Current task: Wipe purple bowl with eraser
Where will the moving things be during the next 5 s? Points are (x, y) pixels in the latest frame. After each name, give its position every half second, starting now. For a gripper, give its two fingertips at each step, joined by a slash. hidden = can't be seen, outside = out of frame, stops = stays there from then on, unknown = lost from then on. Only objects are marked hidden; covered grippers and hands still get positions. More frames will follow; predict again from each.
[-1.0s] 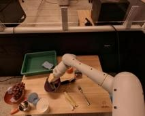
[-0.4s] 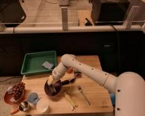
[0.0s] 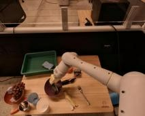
purple bowl: (53, 87) (54, 86) (54, 85) (53, 84) (52, 85) (53, 87) (55, 88) (55, 88) (55, 88) stops
dark eraser: (55, 87) (59, 86) (57, 83) (53, 83) (50, 86) (49, 88) (52, 89) (55, 90) (58, 88) (57, 86) (57, 86)
robot's right gripper: (52, 83)/(51, 84) (57, 82)/(56, 82) (55, 78)/(54, 78) (51, 78)/(50, 78) (48, 83)/(47, 83) (45, 84)/(45, 85) (48, 85)/(47, 86) (53, 87)/(52, 87) (55, 85)/(54, 85) (54, 82)/(53, 82) (54, 81)/(53, 82)

